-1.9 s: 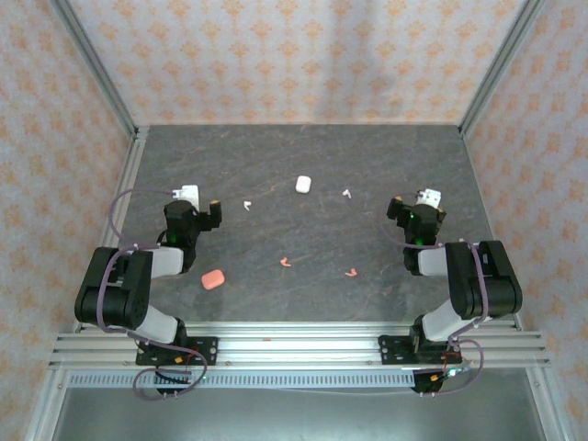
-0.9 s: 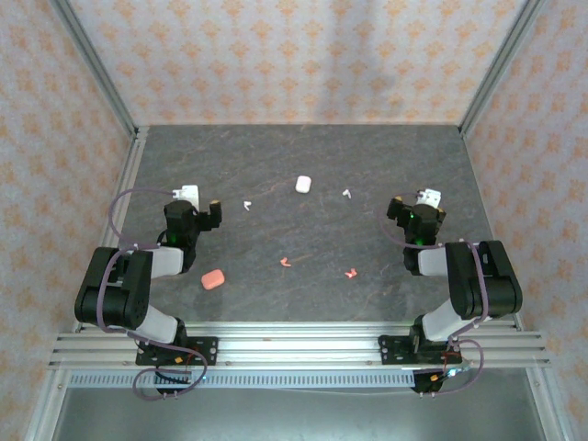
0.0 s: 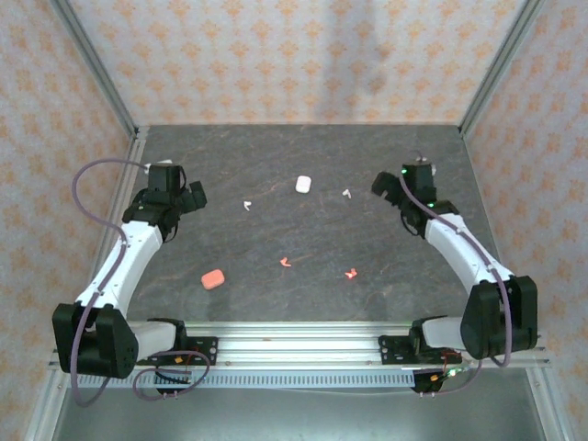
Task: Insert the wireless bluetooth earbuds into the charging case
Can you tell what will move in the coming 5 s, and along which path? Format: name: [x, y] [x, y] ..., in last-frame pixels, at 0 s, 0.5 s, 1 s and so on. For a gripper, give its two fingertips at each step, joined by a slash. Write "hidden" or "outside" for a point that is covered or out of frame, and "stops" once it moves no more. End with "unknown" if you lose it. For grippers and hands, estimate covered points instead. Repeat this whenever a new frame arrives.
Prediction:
pink charging case: [212, 279] [212, 279] [212, 279] [212, 279] [211, 277] hidden [288, 230] [302, 230] [305, 227] [305, 224] [310, 214]
robot's left gripper: [161, 201]/[194, 192] [181, 284]/[208, 270] [196, 289]/[221, 276] [202, 286]/[225, 276] [204, 287]/[223, 280] [218, 261]/[234, 257] [274, 229]/[287, 239] [300, 222]/[310, 237] [300, 221]/[311, 236] [303, 222]/[314, 236] [292, 205]/[317, 228]
robot's right gripper: [383, 182]/[412, 197] [326, 231]/[358, 237] [322, 226]/[353, 232] [326, 226]/[358, 233] [326, 225]/[358, 233] [328, 204]/[359, 214] [310, 191]/[337, 201] [304, 220]/[326, 227] [309, 226]/[329, 232] [309, 229]/[316, 231] [316, 219]/[318, 219]

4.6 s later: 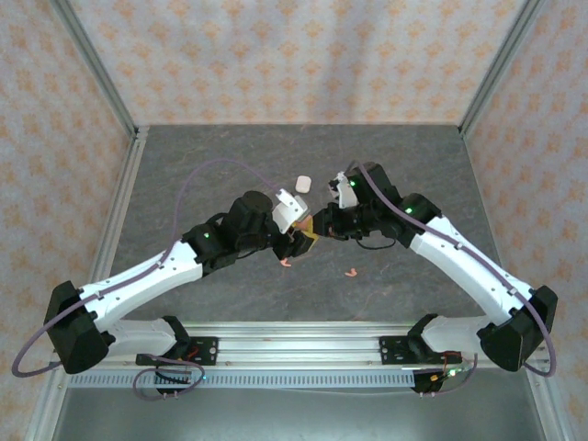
pink charging case: [305, 223] [311, 211] [313, 214] [312, 218] [313, 218] [311, 220] [300, 224] [279, 221] [261, 222] [249, 229] [237, 235]
robot's left gripper: [303, 222]/[314, 236] [286, 200]/[314, 222] [280, 195]/[297, 216] [300, 207]/[304, 223] [310, 216]/[311, 223] [310, 222]/[310, 223] [294, 224]/[295, 226] [275, 224]/[277, 225] [246, 231]/[248, 232] [235, 241]/[236, 242] [233, 243]/[234, 245]
robot's right gripper: [311, 229]/[314, 230] [318, 209]/[320, 209] [321, 221]/[322, 219] [319, 222]/[320, 220] [320, 220]/[321, 218] [322, 223]/[323, 221] [312, 220]/[318, 215] [317, 210]/[327, 207] [301, 228]/[312, 227] [294, 256]/[297, 256] [294, 259]/[295, 259]

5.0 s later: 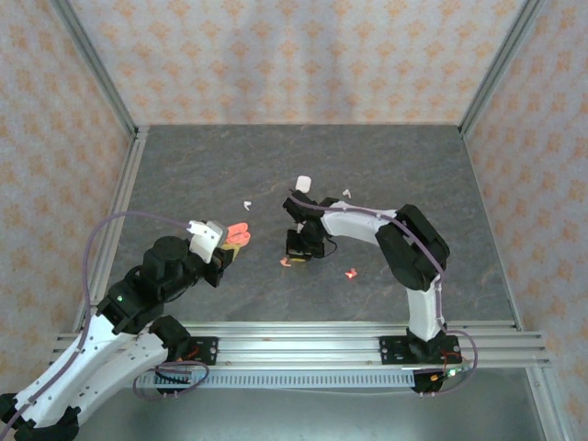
pink earbud: [286, 263] [279, 263] [277, 263] [277, 263] [276, 263] [276, 263] [275, 263] [274, 263] [278, 257] [293, 254] [311, 259]
robot's right gripper: [294, 259]/[295, 259] [282, 268]/[282, 268] [282, 260]/[286, 261] [277, 257]/[287, 260] [275, 257]/[284, 260] [273, 257]/[282, 260] [273, 258]/[281, 260] [272, 260]/[281, 261] [278, 257]/[282, 258] [289, 248]/[292, 247] [313, 258]/[316, 256]

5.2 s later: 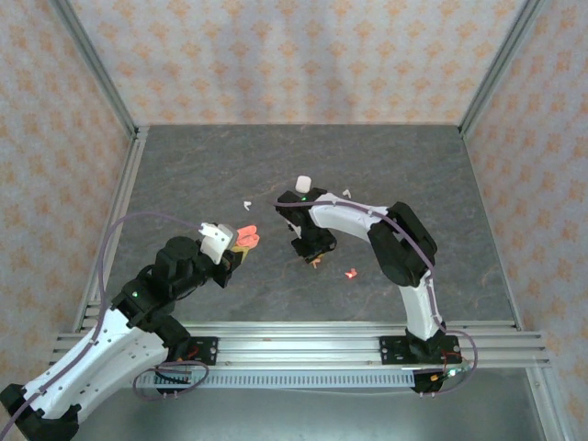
pink charging case: [246, 237] [248, 236] [255, 235] [258, 235] [258, 235] [260, 233] [272, 226] [287, 213] [290, 206] [291, 202] [293, 201]
pink earbud: [316, 262] [316, 262] [316, 262] [316, 262] [315, 262] [315, 249] hidden [297, 201] [289, 200] [287, 201] hidden
robot's left gripper: [242, 246]/[244, 247] [243, 246]/[244, 247] [252, 245]/[253, 246] [253, 243]/[255, 245] [253, 243]/[255, 245] [255, 242]/[256, 244] [267, 236]/[268, 237] [285, 220]/[287, 222] [289, 214]/[290, 215] stops
robot's right gripper: [313, 259]/[319, 256] [315, 253]/[325, 251] [310, 255]/[324, 258] [308, 256]/[321, 259] [312, 259]/[320, 260] [316, 250]/[320, 251] [315, 207]/[319, 208] [303, 192]/[305, 192] [296, 191]/[298, 190] [291, 198]/[293, 197] [289, 202]/[293, 200]

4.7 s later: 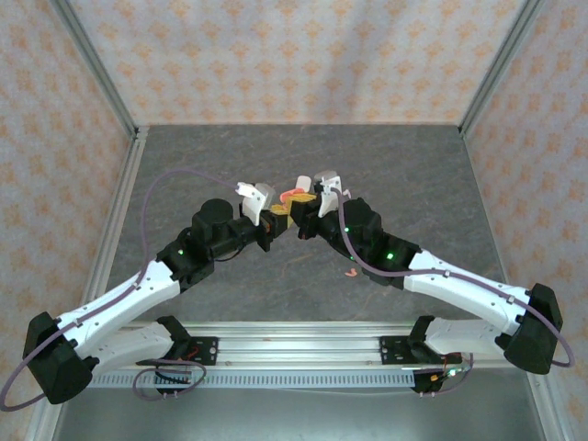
pink charging case: [292, 200] [293, 201] [293, 202] [292, 203] [289, 207] [287, 211] [285, 215] [287, 221] stops
pink earbud: [288, 201] hidden hidden hidden hidden hidden [281, 219] [284, 224] stops
pink earbud with blinking light: [351, 273] [351, 273] [351, 273] [351, 273] [351, 273] [351, 273] [351, 273] [351, 273] [351, 273] hidden [352, 251]
robot's left gripper: [290, 210]/[292, 212] [291, 212]/[292, 213] [291, 211]/[292, 212] [290, 210]/[291, 212] [285, 213]/[286, 214] [282, 216]/[283, 217] [281, 225]/[282, 226] [283, 230]/[284, 231] [285, 231]/[287, 233] [285, 231]/[287, 233] [281, 229]/[283, 230]
robot's right gripper: [291, 199]/[293, 198] [288, 203]/[295, 200] [283, 205]/[297, 200] [289, 191]/[303, 189] [282, 202]/[283, 201] [292, 205]/[294, 205] [356, 209]/[362, 211] [363, 270]/[369, 273] [351, 277]/[360, 282] [347, 261]/[351, 263] [342, 240]/[347, 241]

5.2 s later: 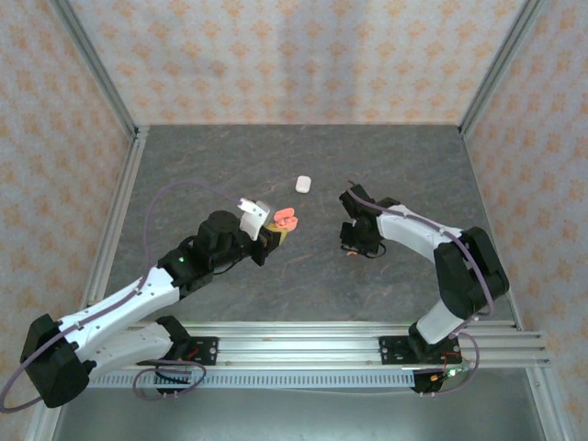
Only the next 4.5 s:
robot's right gripper: [348, 248]/[354, 249] [354, 254]/[359, 255] [349, 238]/[354, 240] [342, 233]/[343, 233] [339, 240]/[340, 240] [347, 255]/[348, 255] [353, 243]/[361, 247] stops

